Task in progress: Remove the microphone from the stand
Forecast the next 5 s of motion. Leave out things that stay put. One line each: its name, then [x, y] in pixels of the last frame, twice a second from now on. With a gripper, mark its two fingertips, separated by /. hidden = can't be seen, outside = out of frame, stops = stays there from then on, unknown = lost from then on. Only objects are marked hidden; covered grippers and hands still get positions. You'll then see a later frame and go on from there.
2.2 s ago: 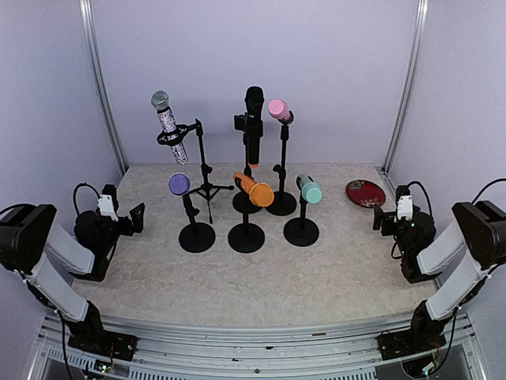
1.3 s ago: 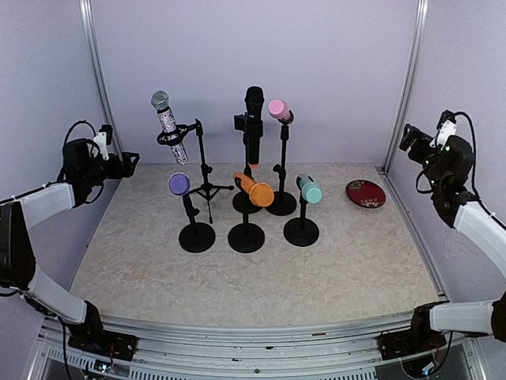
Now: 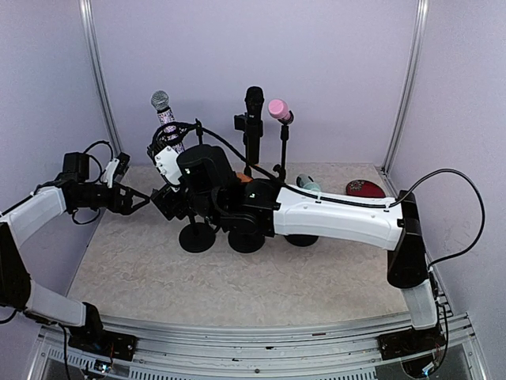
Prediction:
purple microphone: hidden [179, 184] [179, 184] [179, 186] [181, 187] [183, 189] [185, 187] [187, 183] [188, 179] [179, 186] [159, 204]
robot's left gripper: [134, 193]/[149, 200] [159, 196]/[171, 206] [177, 199]/[185, 205] [184, 196]/[189, 199] [188, 197]/[191, 199] [191, 195]/[194, 197] [190, 197]/[193, 200] [182, 192]/[186, 195] [178, 197]/[185, 203] [171, 194]/[181, 209] [148, 200]/[151, 222]
robot's right gripper: [155, 193]/[183, 168] [168, 191]/[183, 178] [171, 193]/[185, 180] [170, 194]/[185, 181] [170, 192]/[185, 179] [177, 194]/[192, 180] [176, 202]/[190, 187] [162, 201]/[178, 183] [169, 179]/[189, 161] [192, 190]/[210, 178] [155, 211]/[169, 201]

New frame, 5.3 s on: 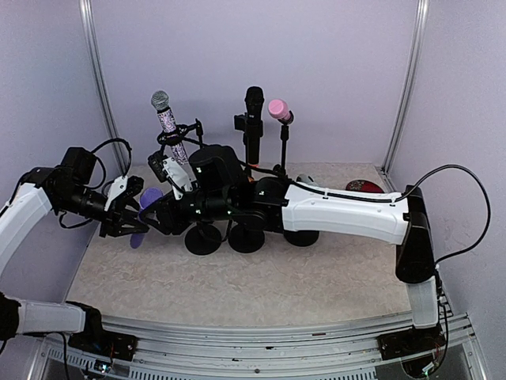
purple microphone: [145, 216] [130, 214] [118, 227] [117, 230] [120, 237] [122, 243] stops
black round-base microphone stand: [201, 226] [201, 226] [201, 226] [201, 226] [202, 226] [205, 242] [231, 273] [285, 270] [342, 245] [353, 217] [348, 208]
robot's left gripper: [148, 217]/[148, 228] [129, 213]/[131, 220] [116, 225]/[120, 231] [115, 226]/[123, 236] [117, 227]/[129, 245] [116, 224]/[129, 244] [116, 233]/[128, 251] [115, 215]/[131, 237] [117, 207]/[133, 227] [117, 204]/[134, 224] [123, 203]/[140, 223]
robot's right gripper: [143, 215]/[156, 207] [152, 213]/[180, 198] [169, 190]/[201, 179] [176, 205]/[201, 194] [187, 197]/[193, 194] [186, 209]/[192, 206] [218, 225]/[224, 221] [291, 230]/[297, 228] [352, 206]/[357, 205] [359, 174]/[364, 174] [341, 160]/[372, 161]

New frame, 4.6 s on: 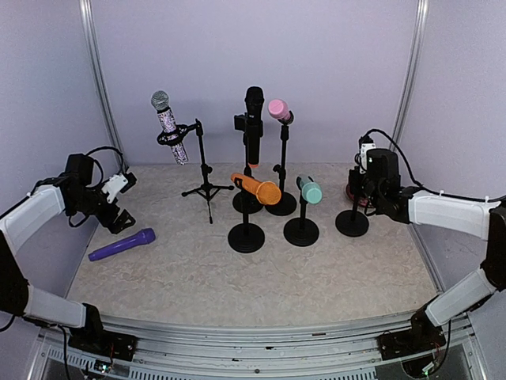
orange microphone: [258, 189] [258, 189] [258, 189] [258, 189] [256, 189] [239, 191] [210, 194] [206, 196] [211, 201] [220, 206] [227, 212]
black round-base microphone stand: [246, 225] [246, 225] [246, 225] [246, 225] [245, 225] [230, 227] [203, 231] [200, 232] [207, 234] [215, 237] [211, 234]
robot's left gripper: [117, 202]/[134, 222] [125, 203]/[142, 223] [130, 203]/[146, 221] [130, 201]/[147, 219] [134, 200]/[150, 218] [172, 198]/[186, 214] [189, 195]/[201, 206] [195, 205]/[198, 208] [202, 209]/[205, 212] [211, 211]/[213, 215] [213, 214]/[216, 218]
robot's right gripper: [356, 170]/[361, 170] [346, 152]/[377, 155] [296, 133]/[333, 128] [241, 195]/[277, 177] [249, 197]/[264, 190] [232, 195]/[248, 188] [199, 201]/[215, 194] [193, 202]/[209, 193] [201, 214]/[218, 204] [214, 223]/[232, 213] [224, 228]/[242, 218]

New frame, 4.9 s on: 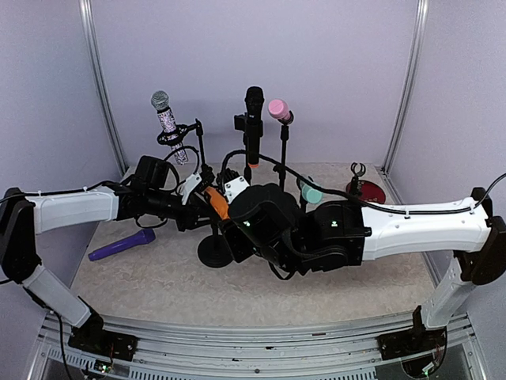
orange microphone: [225, 210] [234, 217] [211, 231] [171, 230] [156, 222] [129, 262] [122, 261] [121, 257] stops
black round-base microphone stand: [214, 237] [202, 225] [202, 225] [202, 225] [202, 225] [202, 225] [202, 225] [202, 225] [209, 232] [231, 262] [293, 271]
robot's left gripper: [212, 213]/[215, 218] [193, 201]/[200, 209] [161, 190]/[169, 216] [163, 223]/[159, 250] [153, 226]/[152, 237] [125, 267]/[128, 277] [111, 258]/[117, 277] [114, 245]/[121, 268] [115, 217]/[125, 239] [114, 211]/[126, 232] [114, 212]/[127, 232]
robot's right gripper: [220, 227]/[238, 217] [234, 234]/[253, 221] [220, 241]/[235, 230] [164, 234]/[176, 226] [161, 222]/[182, 209] [181, 177]/[213, 165] [184, 199]/[213, 181] [187, 192]/[209, 177] [191, 190]/[201, 183] [213, 218]/[224, 209] [288, 226]/[300, 218]

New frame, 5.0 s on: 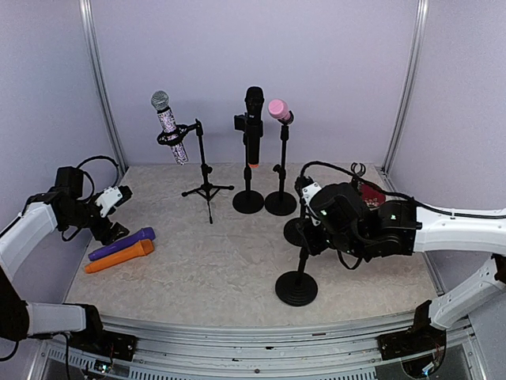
mint green microphone: hidden [309, 189] [309, 189] [309, 189] [309, 189] hidden hidden hidden [255, 190] [205, 194] [188, 196]
black round-base microphone stand: [299, 272] [347, 246] [373, 226] [375, 220] stops
black round-base microphone stand: [301, 220] [301, 220] [301, 220] [301, 220] [301, 220] [301, 220] [301, 220] [298, 220] [252, 223] [209, 227] [194, 229]
robot's left gripper: [115, 212]/[128, 232] [116, 210]/[129, 231] [116, 209]/[129, 231] [115, 207]/[130, 232] [118, 206]/[132, 230] [119, 204]/[134, 228] [120, 205]/[135, 229] [122, 205]/[137, 229] [129, 204]/[145, 227] [150, 203]/[163, 220] [171, 206]/[180, 214]
robot's right gripper: [298, 226]/[311, 219] [353, 206]/[365, 204] [384, 189]/[395, 188] [378, 181]/[398, 179] [363, 136]/[398, 137] [288, 189]/[326, 176] [297, 198]/[321, 190] [297, 194]/[314, 188] [248, 196]/[264, 187] [189, 201]/[204, 191] [179, 205]/[194, 195]

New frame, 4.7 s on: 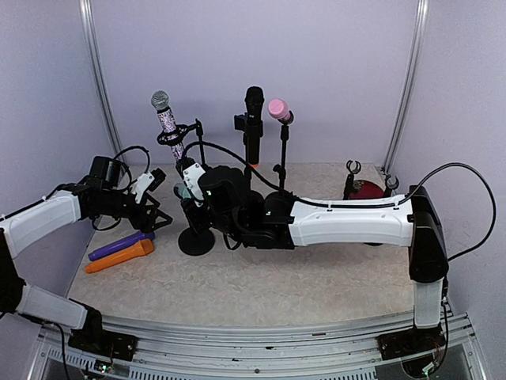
mint green microphone: [188, 196] [188, 196] [192, 198] [200, 201] [206, 210] [204, 212] [212, 222] [188, 240] [162, 239] [145, 252] [128, 270]
black round-base microphone stand: [194, 228] [194, 229] [196, 230] [201, 230] [206, 233] [201, 227] stops
robot's left gripper: [159, 206]/[171, 220] [178, 205]/[187, 212] [187, 205]/[190, 208] [194, 205]/[197, 208] [201, 211]/[203, 214] [192, 204]/[195, 207] [173, 189]/[185, 211] [163, 219]/[162, 250] [157, 238]/[156, 251] [139, 261]/[140, 270] [120, 273]/[123, 282]
robot's right gripper: [183, 202]/[198, 192] [181, 204]/[197, 194] [182, 204]/[198, 195] [197, 210]/[213, 202] [206, 223]/[223, 213] [201, 230]/[221, 217] [218, 234]/[236, 224] [188, 248]/[201, 239] [163, 243]/[174, 236] [182, 231]/[206, 219] [183, 202]/[213, 188]

